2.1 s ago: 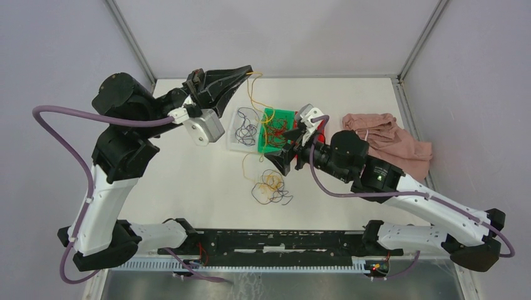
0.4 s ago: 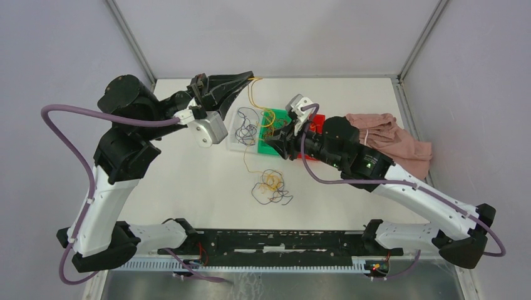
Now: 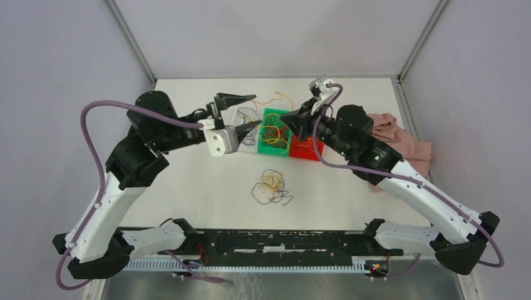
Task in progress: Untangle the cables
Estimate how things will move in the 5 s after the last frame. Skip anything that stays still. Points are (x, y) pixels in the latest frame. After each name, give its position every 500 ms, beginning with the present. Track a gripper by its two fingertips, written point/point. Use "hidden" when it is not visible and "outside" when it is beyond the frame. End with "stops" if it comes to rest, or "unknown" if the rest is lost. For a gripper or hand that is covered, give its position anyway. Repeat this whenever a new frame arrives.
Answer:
yellow cable: (274, 122) (310, 112) (313, 116) (310, 126) (308, 136) stops
robot's left gripper: (257, 96)/(263, 121) (259, 119)/(261, 151) (238, 119)/(249, 146) (227, 112)/(242, 134) (218, 107)/(236, 128) (219, 109)/(237, 129) (220, 109)/(237, 130) (219, 110)/(236, 130) (218, 112)/(235, 132) (216, 115)/(233, 134) (220, 119)/(235, 139)
robot's right gripper: (281, 115)/(281, 115) (319, 96)/(319, 96) (324, 97)/(324, 97) (320, 113)/(320, 113) (315, 134)/(315, 134) (304, 137)/(312, 136) (303, 109)/(310, 109) (308, 130)/(311, 130) (301, 110)/(317, 109) (281, 176)/(293, 169) (281, 201)/(291, 192)

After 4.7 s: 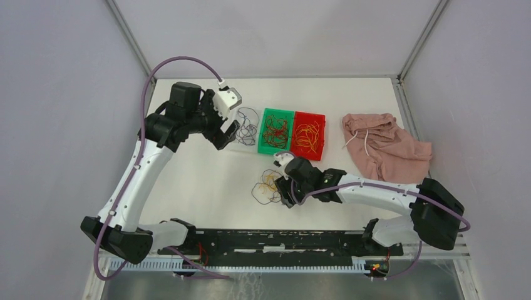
yellow cable: (271, 183) (270, 183) (266, 180) (254, 170) (254, 181) (253, 181) (252, 181) (245, 174) (238, 166) (239, 173) (238, 167)
dark purple cable: (272, 189) (271, 188) (268, 182) (253, 167) (250, 171) (248, 169) (246, 167) (241, 161) (237, 157) (238, 158) (239, 152)
robot's left gripper: (219, 118)/(235, 138) (223, 124)/(237, 144) (224, 126)/(237, 147) (231, 138)/(240, 161) (242, 155)/(245, 166) (246, 156)/(247, 159) (247, 158)/(247, 158) (237, 142)/(237, 142) (235, 141)/(235, 141) (234, 141)/(234, 141) (239, 139)/(239, 139)
robot's right gripper: (283, 200)/(293, 192) (282, 196)/(291, 187) (283, 187)/(283, 187) (263, 169)/(263, 169) (257, 173)/(257, 173) (252, 171)/(252, 171) (250, 170)/(250, 170) (248, 175)/(259, 166) (251, 159)/(263, 144) (243, 154)/(252, 138) (239, 139)/(251, 128)

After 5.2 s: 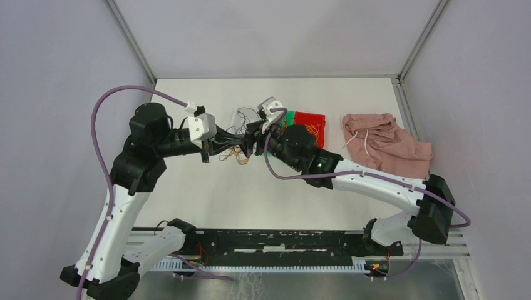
yellow cable: (237, 154) (250, 173) (257, 183) (254, 177) (250, 178) (247, 177) (242, 166) (254, 170) (254, 157) (193, 169) (254, 176)
dark purple cable: (239, 146) (244, 150) (245, 151) (243, 145) (240, 142) (239, 140) (240, 133) (238, 128) (227, 111) (198, 108) (229, 126)
robot's left gripper: (244, 140)/(244, 140) (245, 127)/(245, 127) (239, 117)/(239, 117) (237, 115)/(237, 115) (238, 115)/(238, 115) (238, 112)/(238, 112) (235, 104)/(235, 104) (226, 91)/(226, 91) (198, 53)/(198, 53) (201, 62)/(201, 62) (216, 86)/(216, 86)
robot's right gripper: (233, 135)/(246, 125) (237, 153)/(249, 145) (254, 170)/(265, 164) (258, 160)/(274, 150) (240, 162)/(252, 149) (233, 172)/(243, 161) (238, 168)/(247, 160) (260, 176)/(267, 171) (277, 187)/(284, 184) (263, 172)/(277, 163) (236, 145)/(245, 134)

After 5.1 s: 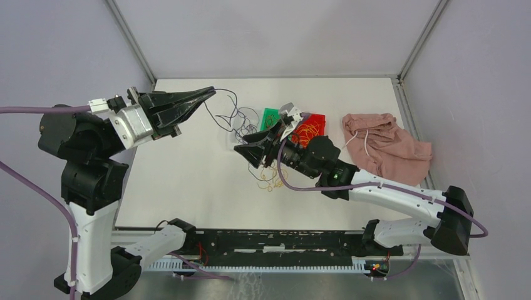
yellow cable: (271, 178) (210, 176) (215, 175) (221, 174) (228, 174) (230, 177) (238, 190) (236, 184) (235, 182) (237, 183) (240, 189)
dark purple cable: (237, 131) (222, 126) (224, 125) (225, 125) (227, 125) (228, 128) (229, 136) (229, 133) (230, 129) (231, 121) (224, 104)
robot's left gripper: (217, 87)/(217, 87) (219, 87)/(219, 87) (219, 87)/(219, 87) (219, 84)/(219, 84) (219, 84)/(219, 84) (220, 85)/(220, 85) (220, 86)/(220, 86) (220, 87)/(220, 87) (222, 85)/(222, 85) (223, 77)/(223, 77) (205, 55)/(205, 55)
robot's right gripper: (235, 146)/(242, 137) (236, 157)/(245, 147) (232, 163)/(240, 154) (233, 167)/(241, 158) (232, 165)/(240, 157) (230, 161)/(238, 153) (226, 163)/(234, 155) (236, 159)/(246, 150) (231, 170)/(240, 160) (223, 166)/(231, 157) (227, 175)/(235, 169)

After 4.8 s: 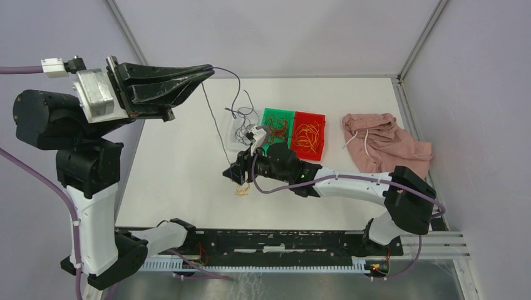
yellow cable: (242, 187) (247, 196) (262, 207) (266, 209) stops
dark purple cable: (229, 113) (209, 93) (186, 78) (205, 75) (236, 75) (245, 84) (244, 89) (244, 83) (249, 85) (248, 105) (247, 119)
robot's left gripper: (213, 66)/(213, 66) (172, 13)/(172, 13) outside (202, 7)/(202, 7) (228, 18)/(228, 18) (239, 30)/(239, 30) (239, 26)/(239, 26) (238, 20)/(238, 20) (237, 11)/(237, 11) (243, 53)/(243, 53) (248, 90)/(248, 90)
robot's right gripper: (224, 172)/(232, 165) (240, 188)/(249, 181) (252, 196)/(262, 190) (257, 183)/(271, 173) (274, 168)/(290, 162) (281, 164)/(297, 159) (285, 167)/(300, 163) (285, 167)/(300, 163) stops

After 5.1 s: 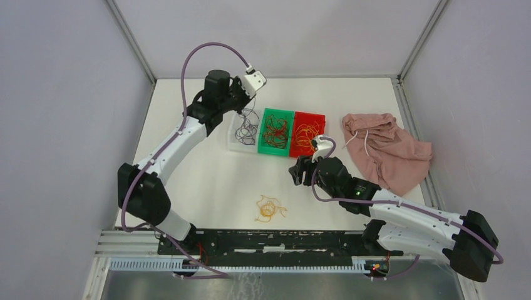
yellow cable: (269, 208) (269, 208) (269, 208) (269, 208) (269, 208) (269, 208) (270, 197) (285, 147) (306, 140) (311, 139) (310, 138)
robot's left gripper: (251, 96)/(251, 96) (259, 101)/(259, 101) (248, 111)/(248, 111) (252, 118)/(257, 124) (245, 96)/(257, 112) (225, 98)/(239, 112) (186, 102)/(204, 112) (185, 113)/(203, 120) stops
robot's right gripper: (290, 168)/(304, 164) (291, 167)/(306, 164) (293, 166)/(307, 163) (295, 167)/(309, 165) (283, 174)/(298, 168) (264, 207)/(275, 193) (271, 192)/(271, 192) (300, 129)/(300, 129) (320, 116)/(320, 116) (315, 123)/(316, 123) (308, 109)/(326, 104)

